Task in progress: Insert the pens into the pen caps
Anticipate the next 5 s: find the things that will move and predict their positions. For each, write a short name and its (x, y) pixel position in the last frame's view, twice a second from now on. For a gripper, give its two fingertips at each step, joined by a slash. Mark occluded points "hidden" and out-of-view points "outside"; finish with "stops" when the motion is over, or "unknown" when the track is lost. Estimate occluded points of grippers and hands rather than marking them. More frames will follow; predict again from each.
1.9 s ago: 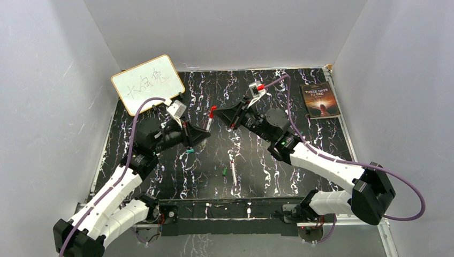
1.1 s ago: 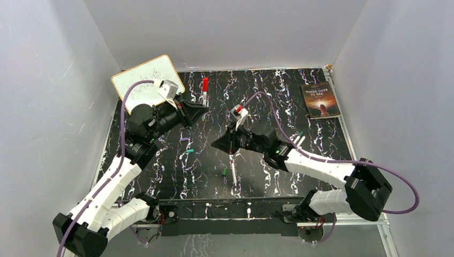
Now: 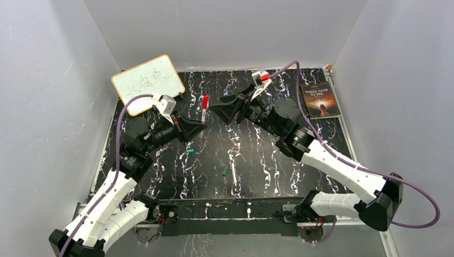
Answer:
white marker with red cap: (204, 111) (205, 115) (205, 116) (206, 116) (209, 116) (214, 115) (215, 115) (215, 117) (214, 120) (209, 109) (207, 106)
robot's left gripper: (206, 123)/(207, 124) (207, 126)/(208, 127) (208, 127)/(208, 128) (208, 127)/(208, 128) (209, 125)/(210, 125) (212, 124)/(213, 124) (213, 124)/(213, 124) (211, 125)/(212, 126) (213, 127)/(214, 127) (207, 116)/(208, 116) (213, 117)/(214, 118)
robot's right gripper: (210, 105)/(220, 97) (204, 107)/(211, 101) (204, 105)/(208, 101) (205, 104)/(206, 103) (209, 105)/(210, 104) (215, 105)/(216, 105) (214, 107)/(215, 106) (213, 109)/(214, 108) (214, 111)/(216, 110) (205, 137)/(213, 130) (233, 128)/(243, 127)

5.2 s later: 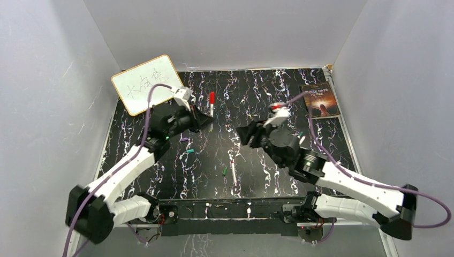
white marker with red cap: (212, 108) (243, 130) (269, 138) hidden hidden hidden (282, 141) stops
robot's left gripper: (214, 118)/(215, 119) (242, 140)/(243, 140) (268, 146)/(269, 146) (273, 144)/(282, 147) (248, 139)/(258, 143) (202, 136)/(217, 137) (196, 145)/(211, 144) stops
robot's right gripper: (237, 127)/(246, 127) (264, 130)/(274, 132) (270, 130)/(280, 133) (271, 131)/(281, 134) (272, 134)/(274, 135) (245, 154)/(253, 153) (237, 166)/(242, 165) (232, 170)/(238, 168) (232, 172)/(238, 170) (232, 169)/(235, 168) (230, 159)/(233, 157)

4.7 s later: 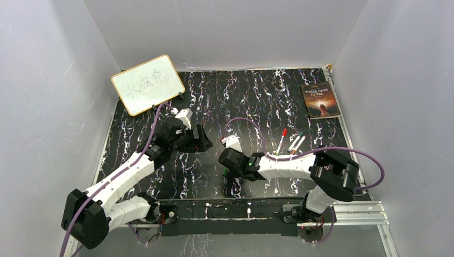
uncapped white pen: (234, 173) (234, 173) (234, 173) (234, 173) (231, 162) (228, 155) (226, 153) (226, 152) (223, 146) (212, 131) (208, 128)
robot's left gripper: (196, 145)/(212, 144) (195, 145)/(211, 144) (196, 144)/(211, 143) (196, 144)/(212, 143) (196, 143)/(212, 142) (212, 142)/(222, 140) (218, 146)/(228, 143) (223, 145)/(226, 145) (224, 142)/(225, 142) (212, 124)/(214, 124) (207, 118)/(208, 118)
robot's right gripper: (232, 169)/(235, 168) (230, 159)/(233, 157) (231, 170)/(238, 165) (232, 174)/(237, 170) (234, 170)/(235, 169) (229, 156)/(231, 155) (224, 151)/(225, 150) (222, 151)/(224, 150) (221, 150)/(224, 148) (221, 149)/(230, 147) (220, 137)/(223, 143)

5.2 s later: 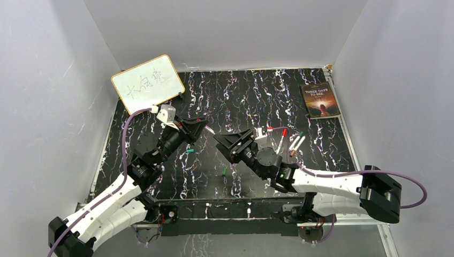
uncapped white pen: (208, 128) (208, 129) (208, 130) (209, 131) (210, 129) (211, 129) (213, 129) (219, 126) (224, 125) (226, 131) (226, 141)
robot's left gripper: (206, 118)/(207, 119) (205, 117)/(207, 118) (206, 119)/(208, 120) (208, 122)/(210, 123) (207, 122)/(209, 123) (206, 125)/(207, 126) (210, 130)/(212, 132) (208, 131)/(215, 138) (204, 129)/(216, 139) (219, 133)/(229, 144) (226, 136)/(232, 146)
robot's right gripper: (215, 135)/(217, 144) (211, 134)/(212, 143) (209, 129)/(207, 138) (210, 125)/(206, 133) (211, 123)/(209, 126) (210, 124)/(208, 127) (218, 123)/(216, 125) (226, 119)/(224, 120) (231, 119)/(232, 120) (230, 128)/(232, 127) (230, 133)/(231, 132)

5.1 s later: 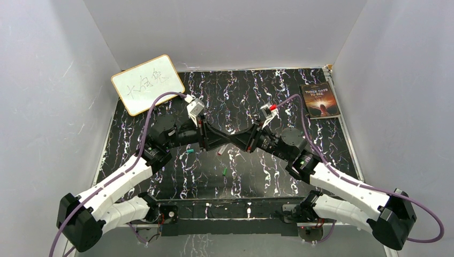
uncapped white pen: (226, 143) (226, 142) (227, 141) (228, 139) (230, 133) (228, 134) (223, 133) (211, 129) (203, 126) stops
robot's left gripper: (230, 137)/(231, 140) (230, 135)/(232, 140) (229, 135)/(230, 135) (228, 136)/(232, 146) (229, 141)/(231, 149) (230, 144)/(231, 145) (224, 138)/(225, 139) (208, 135)/(209, 135) (206, 135)/(207, 135) stops
robot's right gripper: (226, 136)/(227, 135) (226, 134)/(228, 133) (227, 133)/(228, 132) (230, 130)/(231, 129) (229, 126)/(230, 125) (226, 129)/(227, 128) (236, 130)/(240, 127) (237, 146)/(242, 145) (227, 161)/(235, 159) (225, 164)/(233, 162) (221, 167)/(229, 165)

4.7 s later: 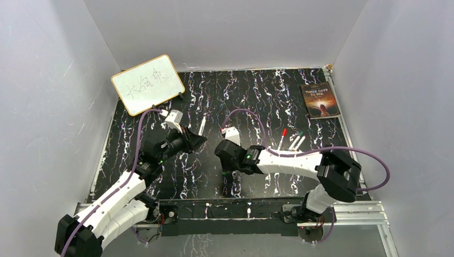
uncapped white pen: (201, 128) (201, 128) (201, 128) (200, 129) (200, 129) (201, 130) (203, 132) (208, 133) (217, 138) stops
green pen cap: (225, 171) hidden hidden hidden hidden hidden hidden (228, 120) stops
robot's left gripper: (204, 137)/(206, 137) (204, 137)/(205, 137) (204, 137)/(205, 137) (203, 138)/(205, 138) (203, 138)/(204, 138) (203, 137)/(205, 137) (209, 142)/(210, 142) (213, 141)/(213, 142) (225, 149)/(225, 149) stops
robot's right gripper: (224, 164)/(232, 162) (221, 167)/(229, 165) (221, 170)/(229, 168) (221, 171)/(227, 169) (224, 170)/(226, 170) (225, 164)/(227, 164) (234, 125)/(236, 126) (227, 117)/(228, 117) (225, 114)/(226, 113) stops

